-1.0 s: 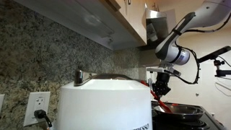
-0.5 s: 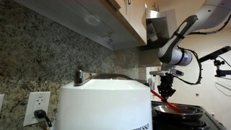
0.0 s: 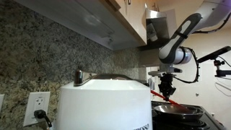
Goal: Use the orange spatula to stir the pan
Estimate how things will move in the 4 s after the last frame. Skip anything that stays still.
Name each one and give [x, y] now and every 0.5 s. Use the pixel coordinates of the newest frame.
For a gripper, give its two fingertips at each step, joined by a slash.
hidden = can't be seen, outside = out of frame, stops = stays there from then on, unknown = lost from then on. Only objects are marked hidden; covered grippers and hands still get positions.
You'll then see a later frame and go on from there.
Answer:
orange spatula: [167, 99] [167, 92] [164, 88] [165, 93] [173, 107] [186, 122] [187, 127] hidden hidden
gripper: [167, 101]/[165, 100] [167, 94]/[165, 93] [165, 91]/[163, 90] [166, 97]/[163, 96] [177, 112]/[173, 112] [192, 128]/[187, 129] outside outside outside

